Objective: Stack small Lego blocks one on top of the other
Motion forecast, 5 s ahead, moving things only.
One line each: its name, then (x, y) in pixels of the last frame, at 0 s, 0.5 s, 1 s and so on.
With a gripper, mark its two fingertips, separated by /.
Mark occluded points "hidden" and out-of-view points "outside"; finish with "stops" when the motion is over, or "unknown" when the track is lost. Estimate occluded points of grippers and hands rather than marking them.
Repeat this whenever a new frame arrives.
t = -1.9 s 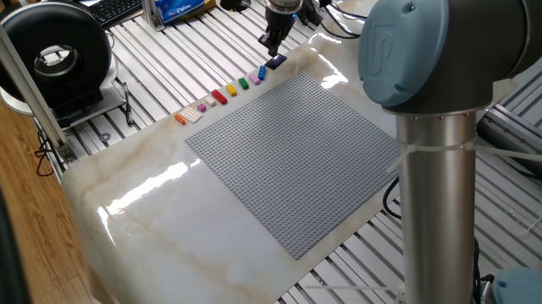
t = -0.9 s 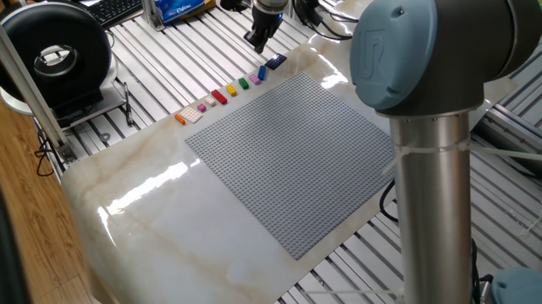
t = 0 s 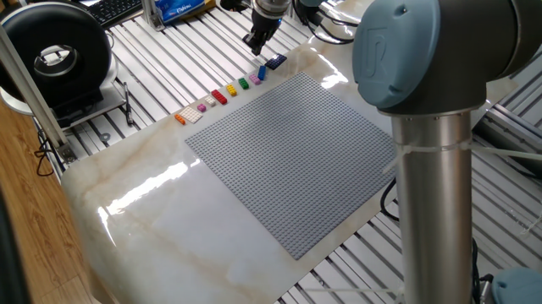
gripper: (254, 54)/(254, 54) (254, 56)/(255, 56) (255, 58)/(255, 58) (257, 60)/(257, 60) (260, 61)/(260, 61) (262, 63)/(263, 63) (267, 63)/(267, 63) (270, 64)/(271, 63) (271, 62)/(271, 62) (287, 59)/(288, 59) (299, 59)/(299, 59)

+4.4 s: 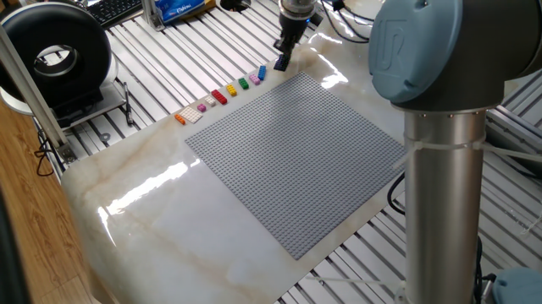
gripper: (284, 59)/(284, 59) (298, 59)/(299, 59) (298, 61)/(298, 61) (295, 61)/(295, 61) (290, 60)/(291, 60) (284, 60)/(284, 60) (286, 59)/(287, 59) (281, 56)/(282, 56) (266, 56)/(266, 56) (255, 56)/(256, 55) (253, 57)/(254, 57)

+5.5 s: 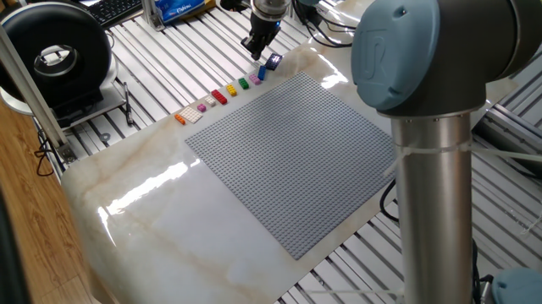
black Lego plate: (274, 62) (274, 62) (274, 62) (274, 63) (277, 63) (280, 63) (284, 63) stops
gripper: (254, 59)/(254, 59) (256, 61)/(256, 61) (258, 64)/(259, 64) (261, 65)/(261, 65) (264, 66)/(265, 66) (270, 67)/(270, 67) (276, 66)/(276, 66) (279, 63)/(280, 63) (286, 55)/(286, 55) stops

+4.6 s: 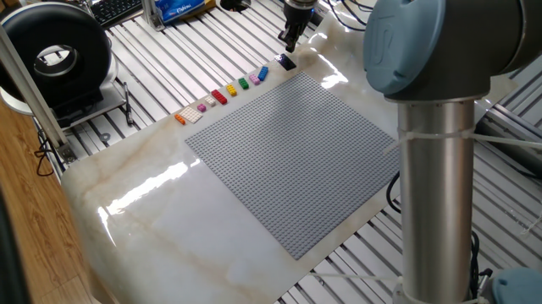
gripper: (288, 52)/(288, 52) (287, 54)/(287, 54) (286, 55)/(286, 55) (285, 57)/(285, 56) (285, 57)/(285, 57) (285, 56)/(285, 56) (285, 55)/(285, 55) (277, 56)/(277, 56) (274, 55)/(275, 55) (276, 54)/(277, 54) (271, 55)/(282, 48)

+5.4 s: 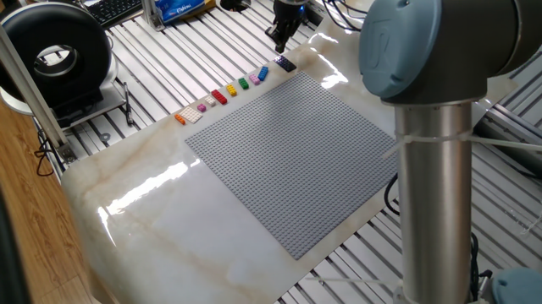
gripper: (271, 55)/(285, 46) (274, 59)/(290, 50) (280, 62)/(298, 49) (279, 61)/(298, 46) (277, 60)/(297, 45) (274, 61)/(294, 47) (272, 63)/(290, 53) (272, 66)/(289, 56) (273, 67)/(287, 59) stops

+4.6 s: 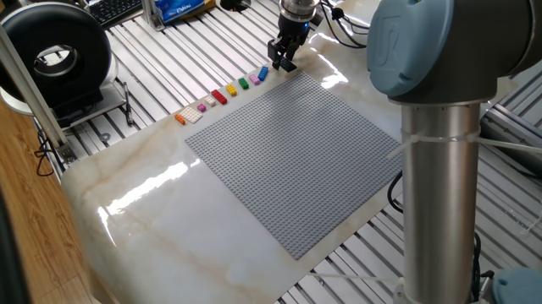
gripper: (274, 68)/(287, 61) (275, 68)/(287, 61) (276, 68)/(288, 61) (276, 68)/(287, 62) (276, 68)/(287, 62) (278, 67)/(285, 62) (284, 64)/(284, 63) (286, 62)/(286, 62) (287, 61)/(287, 61) (286, 61)/(287, 61) (280, 63)/(280, 63)

